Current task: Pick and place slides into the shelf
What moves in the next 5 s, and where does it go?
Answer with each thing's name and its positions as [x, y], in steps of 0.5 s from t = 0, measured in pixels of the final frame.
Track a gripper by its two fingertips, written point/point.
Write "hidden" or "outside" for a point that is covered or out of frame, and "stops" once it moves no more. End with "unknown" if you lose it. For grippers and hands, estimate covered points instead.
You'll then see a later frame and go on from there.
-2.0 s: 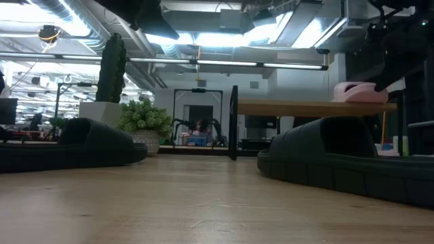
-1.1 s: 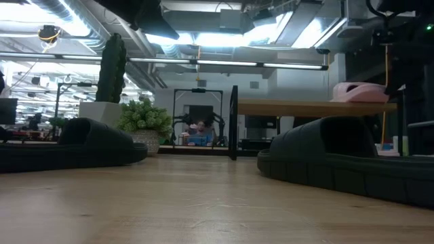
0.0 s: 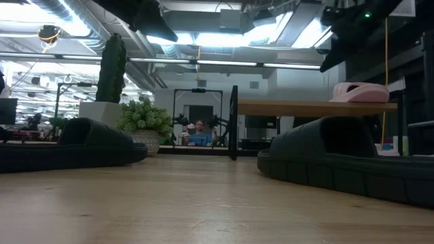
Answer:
robot's left gripper: [177, 41]/[177, 41] [177, 41]/[177, 41] [177, 41]/[177, 41] [176, 42]/[176, 42] [176, 42]/[176, 42] [181, 39]/[181, 39] [198, 54]/[198, 54] [213, 57]/[213, 57] stops
robot's right gripper: [320, 71]/[320, 71] [323, 89]/[323, 89] [340, 94]/[340, 94] [345, 94]/[345, 94] [326, 79]/[326, 79] [342, 52]/[342, 52] [339, 62]/[339, 62] [342, 63]/[342, 63] [361, 96]/[361, 97] [359, 99]/[360, 103] [348, 117]/[354, 121]

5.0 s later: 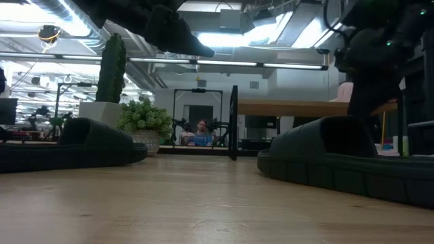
pink slide sandal: [342, 144] [342, 144] [342, 144] [342, 144] [342, 144] [342, 144] [342, 143] [341, 142] [333, 131] [310, 96] [307, 55]
robot's left gripper: [213, 55]/[213, 55] [211, 58]/[211, 58] [210, 60]/[210, 60] [210, 60]/[210, 60] [210, 60]/[210, 60] [210, 61]/[210, 61] [210, 61]/[210, 61] [210, 61]/[210, 61] [205, 57]/[205, 57] [188, 70]/[188, 70] [190, 68]/[190, 68]
robot's right gripper: [348, 117]/[354, 121] [346, 121]/[353, 125] [345, 133]/[352, 137] [338, 130]/[342, 134] [338, 132]/[343, 136] [333, 134]/[337, 138] [332, 134]/[335, 137] [332, 135]/[333, 135] [324, 118]/[324, 118] [312, 78]/[312, 78] [313, 36]/[313, 37]

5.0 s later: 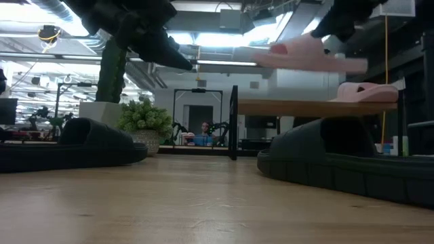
pink slide sandal: [307, 55] [304, 51] [292, 66] [283, 81] [283, 86] [284, 88] [283, 91] stops
robot's right gripper: [313, 36]/[313, 37] [313, 36]/[313, 36] [300, 53]/[300, 53] [293, 69]/[293, 69] [293, 75]/[293, 76] [294, 78]/[294, 79] [294, 78]/[293, 79] [293, 79]/[292, 80] [288, 61]/[288, 64] [285, 56]/[285, 61] [273, 49]/[273, 50]

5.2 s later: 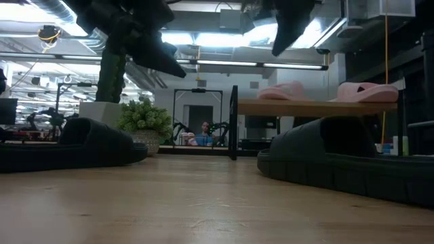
pink slide sandal: [282, 91] [282, 91] [282, 91] [282, 91] [283, 91] [288, 92] [295, 93] [300, 93] stops
robot's right gripper: [274, 54]/[275, 55] [275, 81]/[277, 79] [275, 80]/[277, 77] [281, 85]/[282, 81] [282, 85]/[283, 82] [290, 86]/[290, 85] [304, 85]/[304, 85] [316, 73]/[316, 73] [298, 70]/[298, 68] [297, 76]/[298, 71] [296, 87]/[296, 82]

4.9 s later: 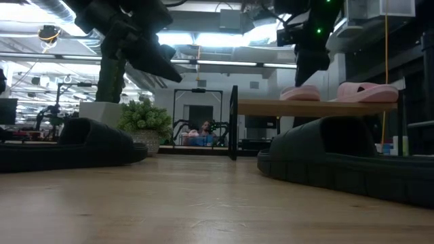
pink slide sandal: [300, 93] [300, 93] [300, 93] [300, 93] [302, 93] [307, 93] [315, 93] [324, 92] [327, 92] [330, 91] [331, 89]
robot's right gripper: [296, 86]/[296, 81] [296, 87]/[296, 82] [293, 89]/[294, 83] [292, 91]/[293, 86] [295, 89]/[295, 88] [300, 89]/[300, 89] [311, 85]/[311, 85] [317, 85]/[317, 85] [322, 86]/[322, 86] [328, 83]/[327, 83] [326, 80]/[325, 78]

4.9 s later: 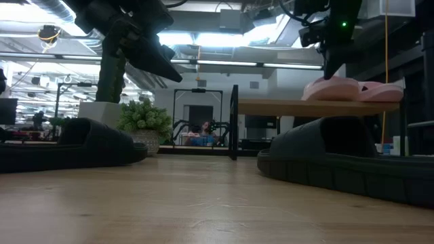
robot's left gripper: [180, 81]/[180, 81] [180, 81]/[180, 81] [180, 81]/[180, 81] [180, 81]/[180, 81] [180, 81]/[180, 81] [180, 80]/[180, 80] [180, 80]/[180, 80] [186, 61]/[186, 61] [179, 26]/[179, 26] [178, 4]/[178, 4] [176, 1]/[176, 1]
robot's right gripper: [326, 79]/[326, 78] [328, 81]/[327, 77] [327, 83]/[324, 77] [326, 81]/[323, 76] [314, 60]/[316, 57] [295, 60]/[299, 63] [281, 70]/[283, 73] [295, 43]/[292, 49] [301, 45]/[295, 53] [301, 48]/[295, 54] [341, 27]/[325, 44]

